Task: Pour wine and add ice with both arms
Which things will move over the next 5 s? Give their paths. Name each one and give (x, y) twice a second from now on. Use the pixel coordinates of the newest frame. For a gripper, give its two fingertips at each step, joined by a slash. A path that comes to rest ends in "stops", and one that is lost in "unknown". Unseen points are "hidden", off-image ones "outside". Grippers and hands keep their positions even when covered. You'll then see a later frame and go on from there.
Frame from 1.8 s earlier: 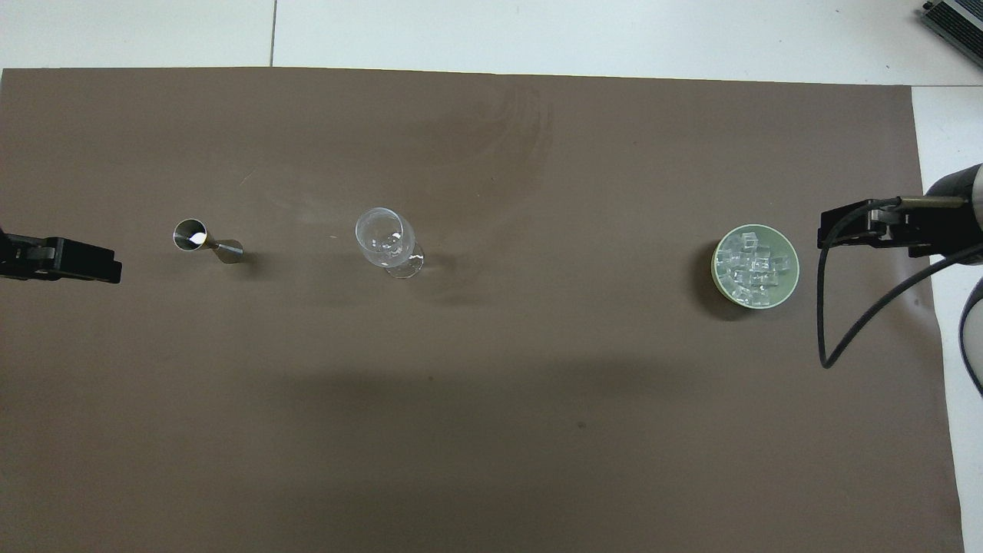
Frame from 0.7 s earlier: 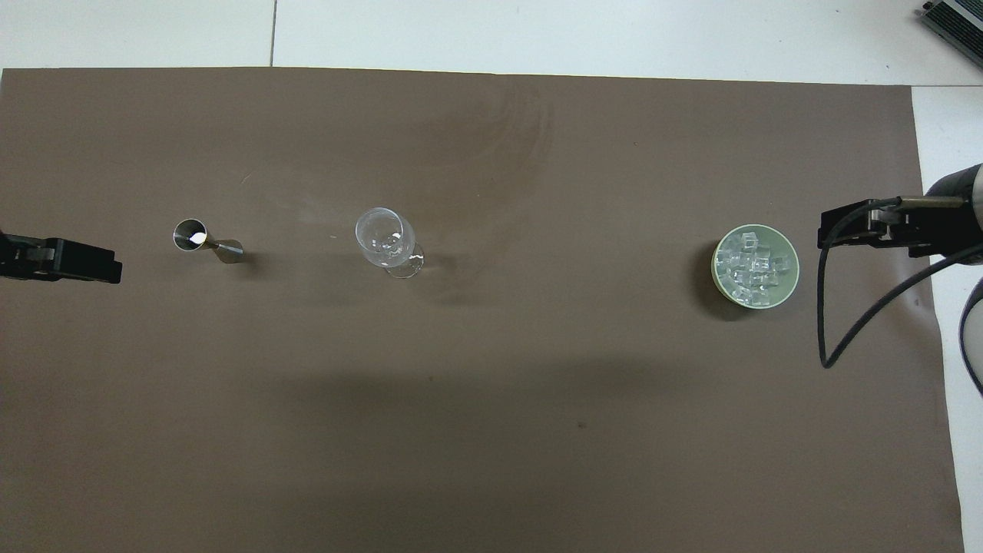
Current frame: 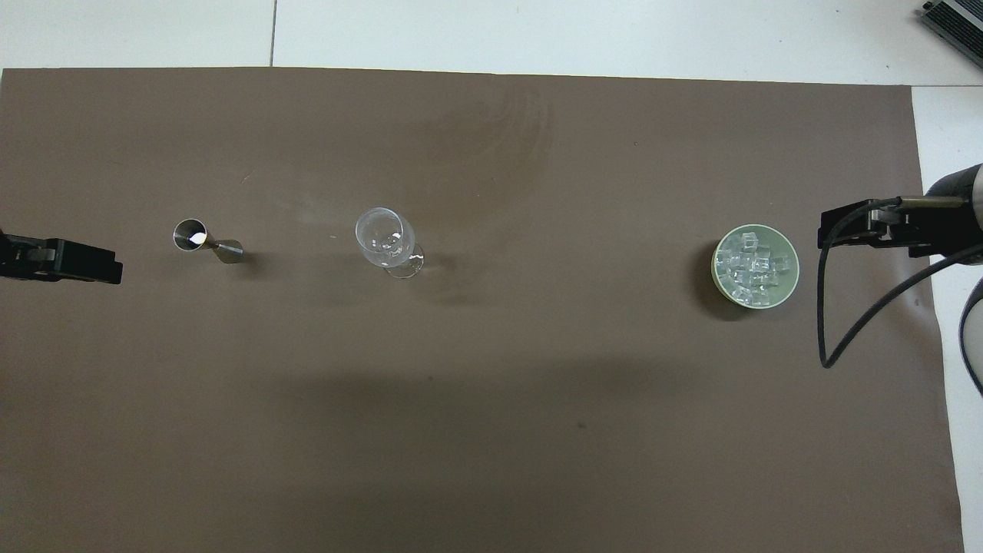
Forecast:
left gripper: (121, 266)/(120, 280) (89, 261)/(47, 302) (60, 259)/(11, 323) (63, 258)/(41, 331) (82, 263)/(76, 337) (93, 267)/(92, 340) (105, 263)/(104, 335) (110, 257)/(107, 330) (122, 248)/(122, 316) (138, 235)/(141, 299) (163, 226)/(166, 287)

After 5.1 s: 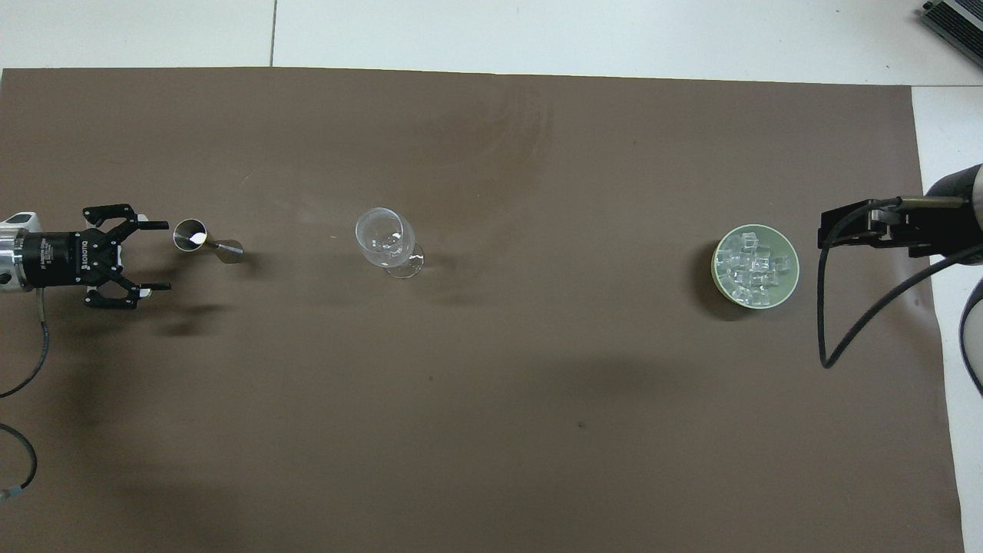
left gripper: (167, 226)/(170, 287) (183, 220)/(186, 281) (197, 219)/(200, 279) (208, 217)/(211, 277) (210, 216)/(214, 275) (209, 217)/(214, 275) (212, 217)/(216, 274) (216, 217)/(219, 274) (216, 217)/(219, 275) (216, 220)/(219, 272) (218, 223)/(221, 267)

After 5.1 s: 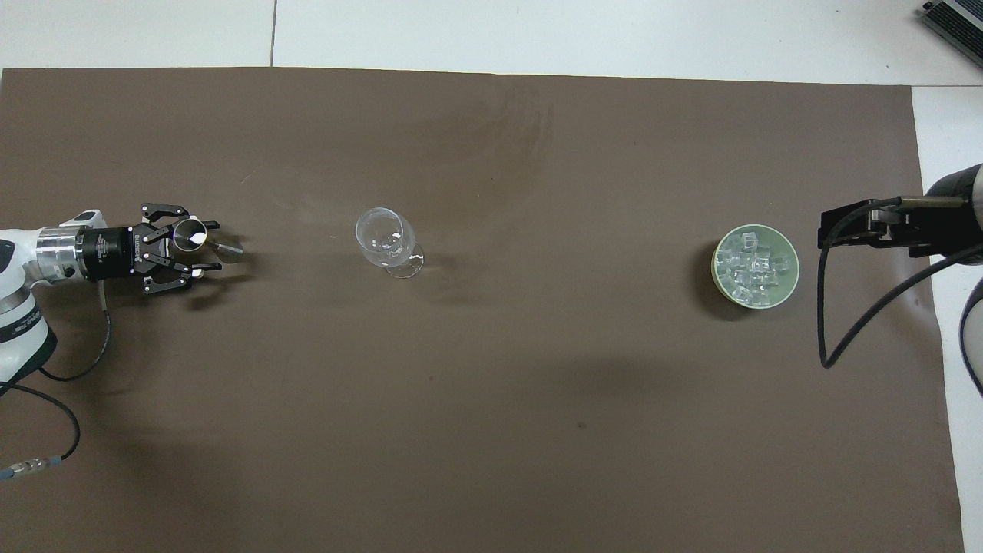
metal jigger: (207, 241) (207, 241) (207, 241) (207, 241) (207, 241) (208, 241) (210, 241) (210, 237) (201, 218) (212, 197) (218, 186)
left gripper: (218, 224)/(221, 266) (214, 226)/(217, 264) (215, 226)/(217, 263) (217, 228)/(219, 259) (218, 232)/(220, 255) (219, 237)/(220, 250) (221, 237)/(221, 250) (220, 231)/(220, 246) (214, 214)/(215, 229) (223, 192)/(224, 207) (227, 181)/(229, 197)

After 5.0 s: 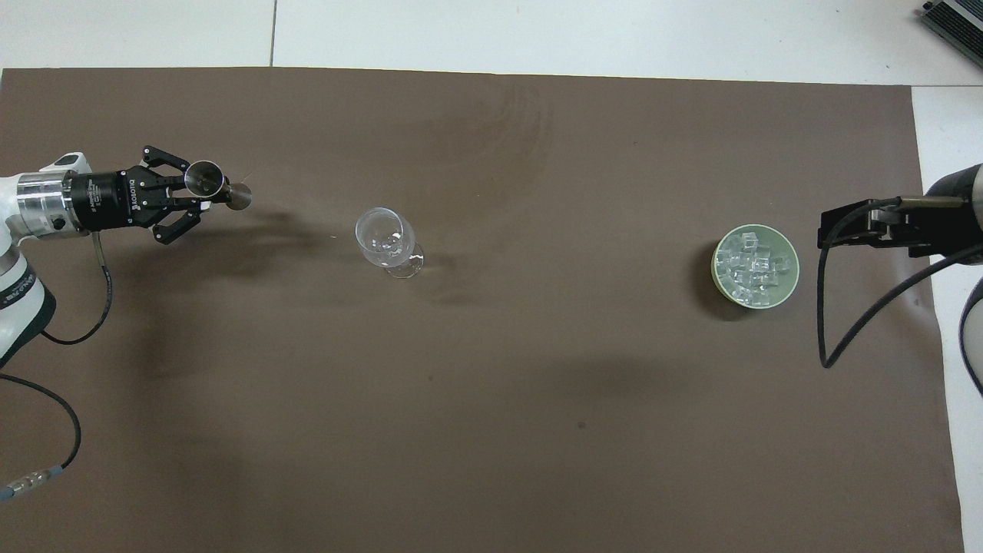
metal jigger: (218, 186) (221, 183) (220, 187) (225, 190) (256, 193) (287, 187) (304, 185) (308, 191) (322, 200) (324, 206) (327, 209)
left gripper: (227, 181)/(229, 197) (232, 179)/(233, 194) (230, 184)/(232, 199) (237, 187)/(240, 202) (266, 190)/(270, 205) (293, 184)/(298, 200) (307, 184)/(313, 199) (308, 188)/(315, 203) (319, 195)/(327, 209) stops

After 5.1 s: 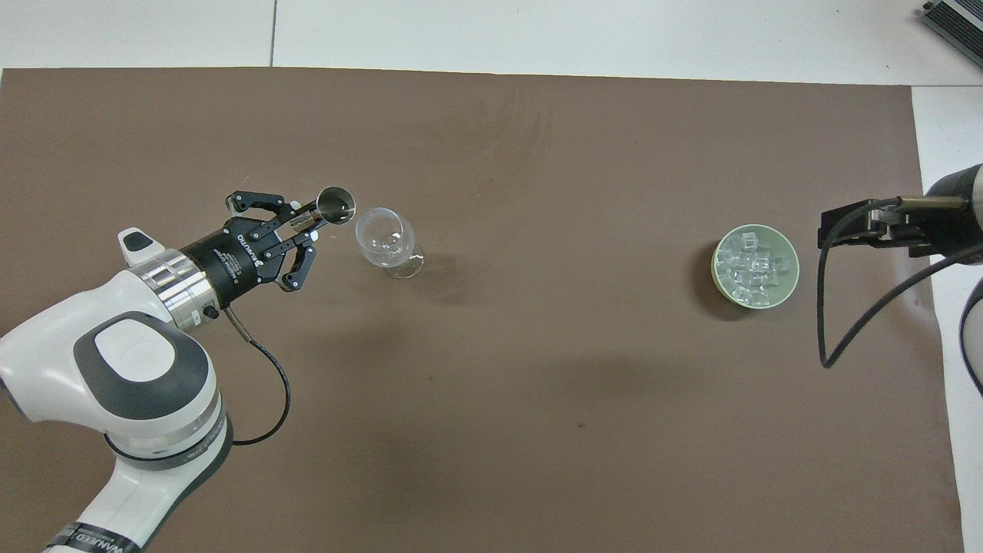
left gripper: (323, 203)/(330, 217) (330, 204)/(338, 218) (330, 204)/(338, 218) (333, 204)/(341, 218) (336, 206)/(344, 218) (338, 206)/(346, 218) (335, 204)/(344, 217) (330, 201)/(340, 214) (329, 198)/(338, 210) (326, 192)/(335, 204) (323, 184)/(334, 195)

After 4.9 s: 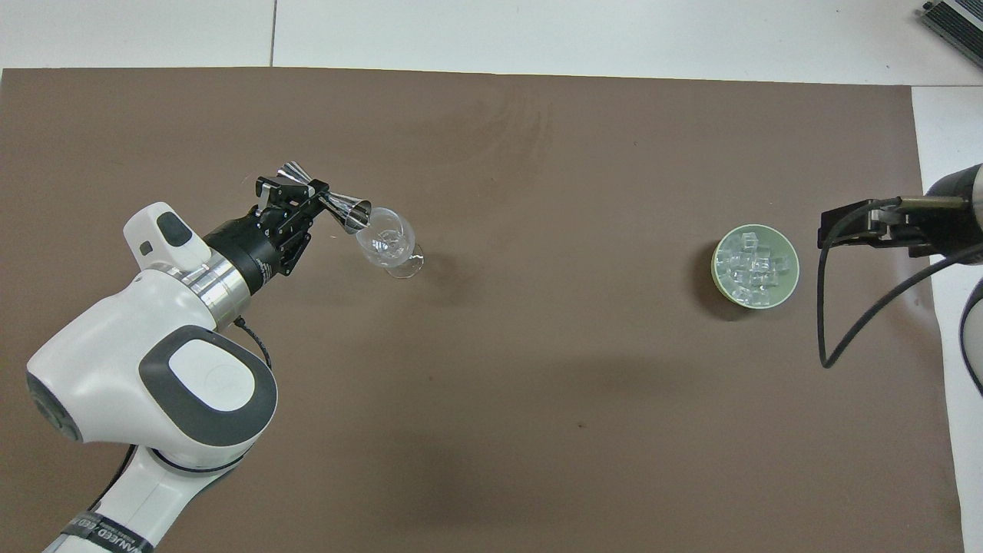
metal jigger: (330, 198) (333, 192) (336, 192) (338, 192) (338, 194) (340, 194) (310, 200) (139, 250) (135, 257) (151, 265) (163, 268)
left gripper: (323, 186)/(333, 197) (326, 177)/(336, 187) (329, 175)/(340, 186) (332, 175)/(342, 186) (332, 177)/(343, 188) (334, 178)/(344, 189) (304, 185)/(313, 198) (142, 242)/(147, 260) (144, 251)/(147, 268) (163, 259)/(166, 276) (176, 263)/(179, 279)
right gripper: (820, 230)/(820, 244) (820, 230)/(820, 244) (820, 230)/(820, 244) (820, 231)/(820, 244) (819, 232)/(819, 246) (820, 233)/(820, 247) (822, 228)/(822, 241) (807, 231)/(807, 243) (791, 233)/(791, 245) (760, 239)/(760, 249) (737, 252)/(738, 262)

